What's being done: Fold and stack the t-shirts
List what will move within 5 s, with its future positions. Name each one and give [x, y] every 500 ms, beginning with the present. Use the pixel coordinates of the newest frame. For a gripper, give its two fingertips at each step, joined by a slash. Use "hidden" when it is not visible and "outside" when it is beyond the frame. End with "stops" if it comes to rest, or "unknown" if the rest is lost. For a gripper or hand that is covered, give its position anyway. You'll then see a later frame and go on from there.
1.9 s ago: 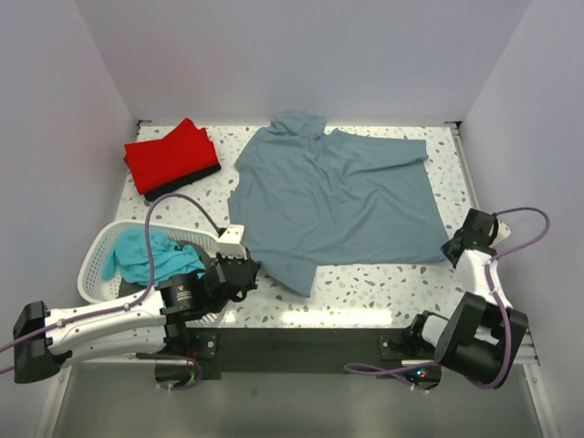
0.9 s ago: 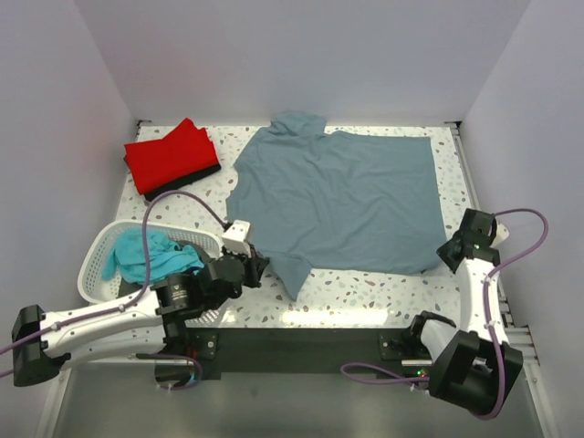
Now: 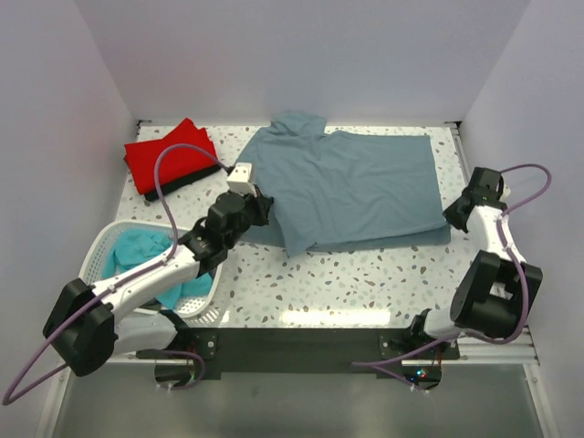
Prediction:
blue-grey t-shirt: [337, 189] [337, 182] [336, 180] [336, 180] [336, 180] [336, 180] [332, 187] [326, 200] stops
robot's left gripper: [271, 199]/[271, 199] [266, 171]/[266, 171] [266, 160]/[266, 160] [254, 142]/[277, 139] [253, 189]/[278, 187] [260, 205]/[284, 203] [256, 216]/[280, 214] [250, 237]/[273, 236] [253, 245]/[277, 246] [267, 237]/[280, 238] [275, 235]/[275, 235]
robot's right gripper: [450, 221]/[450, 221] [449, 203]/[449, 203] [445, 195]/[445, 195] [428, 182]/[444, 193] [390, 188]/[410, 196] [369, 202]/[389, 209] [369, 217]/[389, 225] [374, 237]/[393, 248] [374, 238]/[394, 248] [372, 229]/[394, 238] [373, 225]/[395, 232]

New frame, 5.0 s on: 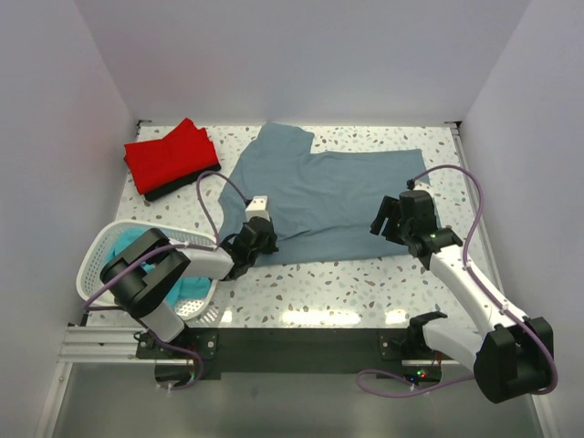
blue-grey t-shirt: [326, 202] [326, 203] [326, 203] [326, 203] [326, 203] [326, 203] [326, 203] [326, 203] [326, 203] [327, 203] [330, 214]
robot's left gripper: [275, 235]/[275, 235] [289, 209]/[289, 209] [302, 193]/[302, 193] [305, 188]/[313, 189] [274, 192]/[286, 193] [269, 179]/[286, 180] [262, 166]/[291, 166] [264, 200]/[291, 201] [269, 216]/[295, 218] [274, 218]/[301, 222] [279, 226]/[305, 232]
robot's right gripper: [373, 225]/[395, 232] [371, 216]/[393, 223] [369, 210]/[392, 217] [368, 209]/[391, 216] [364, 204]/[387, 210] [363, 194]/[386, 201] [365, 169]/[391, 176] [367, 202]/[392, 206] [369, 216]/[395, 217] [370, 223]/[395, 226] [378, 237]/[403, 242]

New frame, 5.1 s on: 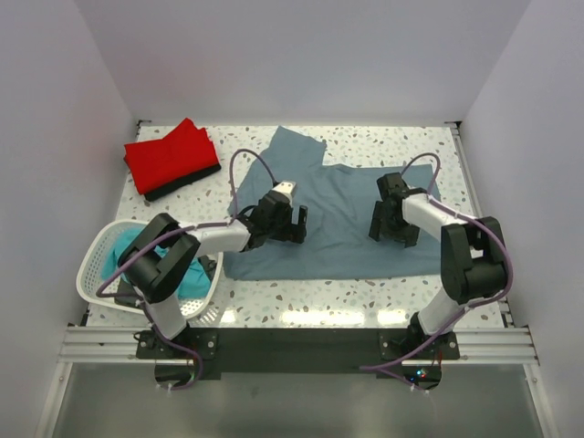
blue-grey t-shirt: [331, 217] [333, 229] stops
robot's left gripper: [278, 229]/[305, 235] [275, 238]/[303, 243] [291, 199]/[319, 203] [282, 150]/[310, 149] [283, 148]/[309, 146] [279, 152]/[304, 150] [274, 157]/[299, 154] [272, 164]/[297, 162] [270, 165]/[296, 163] [286, 209]/[312, 214] [280, 226]/[306, 233]
robot's right gripper: [379, 241]/[405, 246] [386, 257]/[413, 263] [398, 231]/[425, 239] [421, 193]/[441, 204] [432, 179]/[445, 186] [439, 184]/[450, 189] [439, 182]/[449, 186] [441, 180]/[447, 184] [441, 182]/[447, 185] [444, 184]/[444, 184] [443, 189]/[443, 189]

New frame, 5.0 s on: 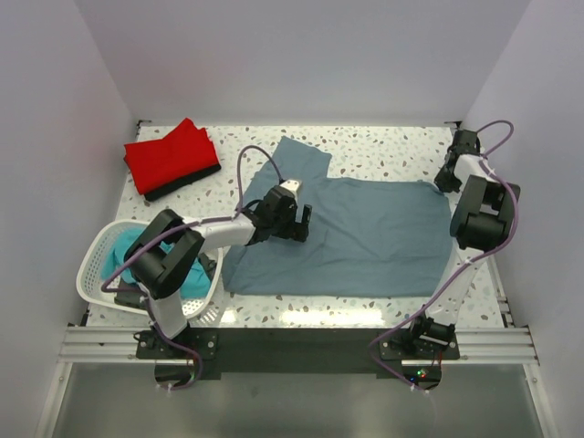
blue-grey t-shirt: [334, 232] [337, 240] stops
robot's left gripper: [281, 227]/[307, 234] [281, 238]/[308, 246] [285, 233]/[313, 241] [274, 161]/[301, 162] [261, 146]/[285, 145] [264, 145]/[284, 145] [266, 144]/[285, 144] [271, 145]/[286, 145] [274, 146]/[286, 146] [277, 148]/[284, 148] [280, 148]/[280, 148]
robot's right gripper: [443, 190]/[443, 190] [446, 202]/[446, 202] [450, 202]/[450, 202] [450, 195]/[450, 195] [446, 194]/[446, 194] [445, 194]/[445, 194] stops

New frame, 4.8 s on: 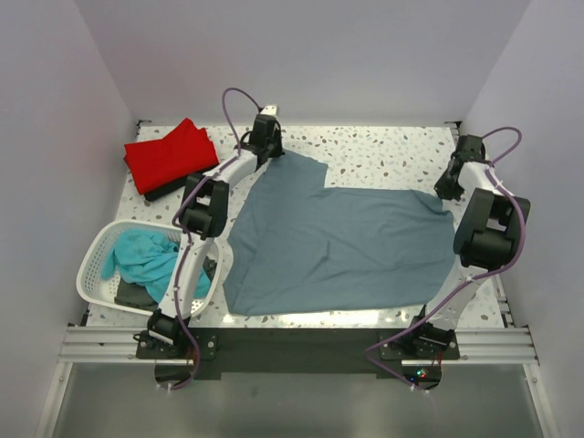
blue-grey t-shirt: [337, 244] [338, 239] [339, 227] [339, 227] [341, 233] [343, 242] [345, 246] stops
robot's left gripper: [280, 149]/[280, 149] [282, 143]/[282, 143] [280, 125]/[280, 125] [279, 120]/[279, 120] [273, 164]/[273, 164] [264, 199]/[264, 199] [258, 210]/[258, 210] [258, 229]/[258, 229] [251, 239]/[264, 243] [258, 209]/[276, 209] [253, 217]/[271, 214]
robot's right gripper: [442, 197]/[442, 197] [446, 181]/[446, 181] [449, 162]/[449, 162] [446, 175]/[446, 175] [453, 185]/[453, 185] [460, 201]/[460, 201] [467, 209]/[467, 209] [465, 227]/[465, 227] [466, 226]/[479, 237] [405, 192]/[422, 199] [390, 205]/[405, 212]

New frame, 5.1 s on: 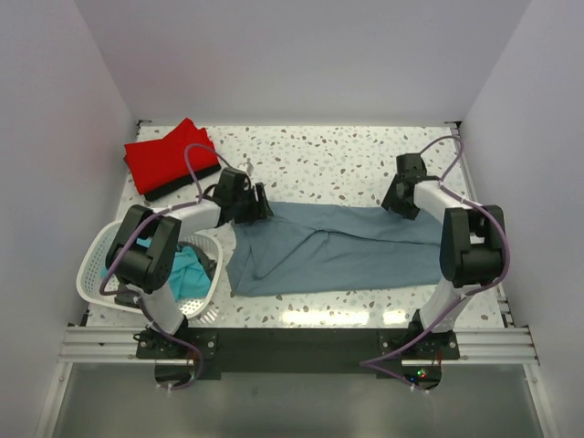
robot's left gripper: [255, 218]/[272, 214] [260, 206]/[277, 204] [265, 196]/[283, 196] [282, 207]/[297, 210] [282, 216]/[293, 218] [288, 218]/[288, 218] [295, 224]/[295, 224] [304, 241]/[304, 241] [314, 256]/[316, 257] [305, 251]/[323, 252] [279, 240]/[299, 238]
robot's right gripper: [389, 209]/[404, 216] [404, 208]/[417, 217] [395, 191]/[410, 197] [368, 207]/[382, 211] [367, 215]/[381, 219] [367, 219]/[381, 223] [368, 221]/[382, 224] [368, 225]/[382, 229] [369, 229]/[382, 233] [372, 228]/[387, 232] [370, 219]/[385, 222]

